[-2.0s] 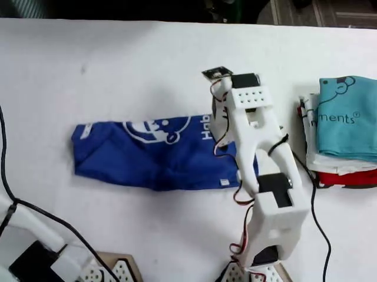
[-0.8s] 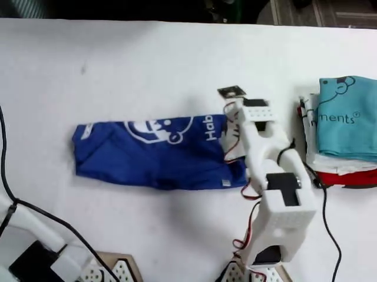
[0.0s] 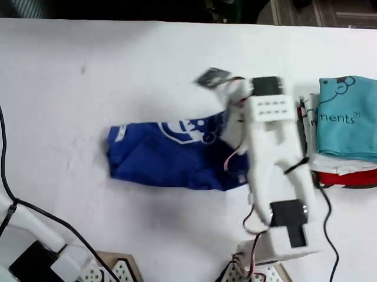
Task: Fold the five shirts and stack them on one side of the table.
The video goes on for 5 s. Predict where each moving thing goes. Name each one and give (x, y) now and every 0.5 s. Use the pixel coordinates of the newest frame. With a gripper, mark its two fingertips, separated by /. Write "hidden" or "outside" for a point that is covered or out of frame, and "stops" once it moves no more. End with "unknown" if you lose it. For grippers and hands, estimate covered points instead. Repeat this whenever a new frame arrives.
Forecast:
blue printed shirt: (184, 153) (154, 149) (151, 152) (153, 156) (153, 156) (153, 156) (153, 156) (153, 156) (153, 156) (152, 158) (149, 158)
right gripper: (244, 149)/(249, 147) (164, 149)/(168, 145) (139, 152)/(145, 147) (144, 153)/(156, 141) (158, 165)/(167, 156) (132, 138)/(143, 129) (125, 136)/(131, 130) (135, 120)/(141, 116) (120, 156)/(125, 151) (132, 128)/(137, 124) (116, 176)/(121, 171)

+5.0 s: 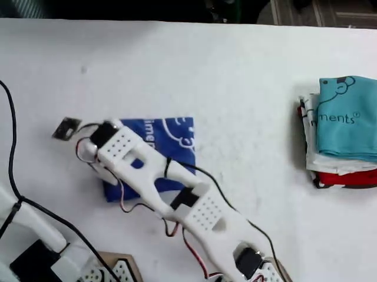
blue printed shirt: (149, 158) (149, 158) (149, 158) (149, 158) (150, 159) (174, 160) (198, 159) (200, 152) (202, 145) (204, 139) (204, 139)
right gripper: (116, 176)/(121, 171) (141, 173)/(153, 164) (165, 171)/(186, 157) (167, 170)/(191, 158) (173, 174)/(182, 169) (206, 163)/(211, 161) (237, 149)/(244, 149) (234, 139)/(247, 141) (231, 129)/(251, 132) (227, 125)/(252, 129) (208, 126)/(233, 134)

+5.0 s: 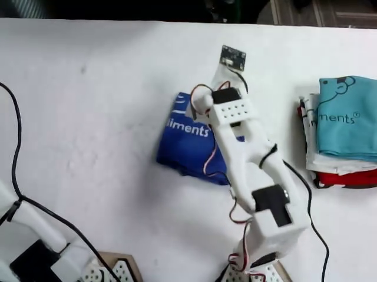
blue printed shirt: (204, 139) (204, 139) (216, 133) (227, 127) (281, 110) (333, 103) (346, 107) (350, 119) stops
left gripper: outside outside outside outside outside outside outside outside outside (20, 113)/(14, 115) (51, 115)/(45, 116)
right gripper: (208, 126)/(233, 134) (206, 130)/(221, 135) (223, 123)/(234, 126) (240, 116)/(247, 117) (293, 108)/(300, 108) (344, 105)/(350, 105) (358, 107)/(364, 107) (365, 112)/(374, 112) (350, 122)/(368, 120) (311, 131)/(327, 130) (274, 159)/(285, 160)

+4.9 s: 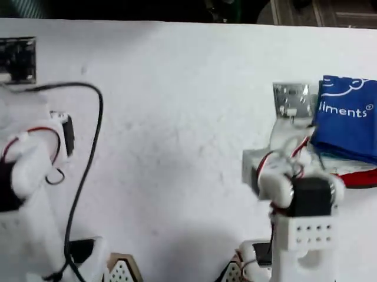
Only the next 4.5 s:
left gripper: (46, 113)/(40, 115) (70, 122)/(64, 123) (92, 149)/(87, 150) (97, 161)/(91, 162) (97, 164)/(91, 164) (97, 167)/(91, 167) (97, 170)/(91, 170) stops
right gripper: (277, 155)/(289, 156) (264, 175)/(270, 177) (250, 180)/(255, 181) (249, 192)/(254, 192) (249, 193)/(254, 193) stops

